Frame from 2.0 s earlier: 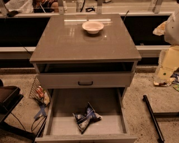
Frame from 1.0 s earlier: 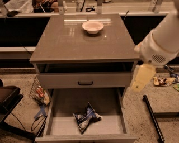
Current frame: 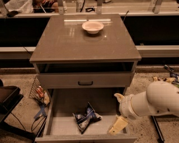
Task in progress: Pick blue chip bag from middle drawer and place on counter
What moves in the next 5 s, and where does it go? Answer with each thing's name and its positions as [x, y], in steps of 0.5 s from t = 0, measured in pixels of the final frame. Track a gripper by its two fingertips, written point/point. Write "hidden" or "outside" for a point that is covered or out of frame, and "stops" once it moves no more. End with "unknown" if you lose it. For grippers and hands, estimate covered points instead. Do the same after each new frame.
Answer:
blue chip bag: [86, 118] [86, 118] [86, 118] [86, 118] [86, 118] [86, 118] [86, 118] [85, 119] [84, 120] [83, 121] [82, 121]
robot gripper: [114, 95]/[110, 133] [115, 92]/[108, 130] [111, 93]/[103, 127] [107, 95]/[96, 123] [104, 98]/[92, 123] [102, 101]/[90, 124] [100, 104]/[88, 126] [93, 105]/[84, 123] [87, 107]/[79, 121] [82, 109]/[76, 120] [79, 111]/[76, 119]

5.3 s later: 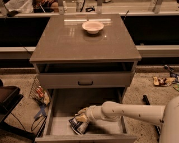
blue chip bag: [82, 121] [82, 120] [85, 115] [89, 106] [93, 95] [98, 87] [104, 81] [106, 79] [106, 76] [114, 61] [123, 47]
robot gripper: [78, 113]/[76, 118] [77, 111]/[76, 114] [78, 105]/[78, 107] [82, 95]/[81, 97] [86, 84]/[86, 86] [90, 75]/[90, 77] [96, 68]/[95, 70] [97, 66]/[97, 68] [98, 63]/[97, 65] [105, 49]/[105, 51] [113, 35]/[112, 37]

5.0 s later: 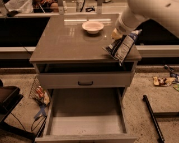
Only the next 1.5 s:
blue chip bag: [123, 47] [120, 41] [117, 36] [116, 33]
robot gripper: [113, 35]/[112, 37] [113, 27]/[112, 29] [113, 20]/[112, 22] [112, 15]/[112, 17]

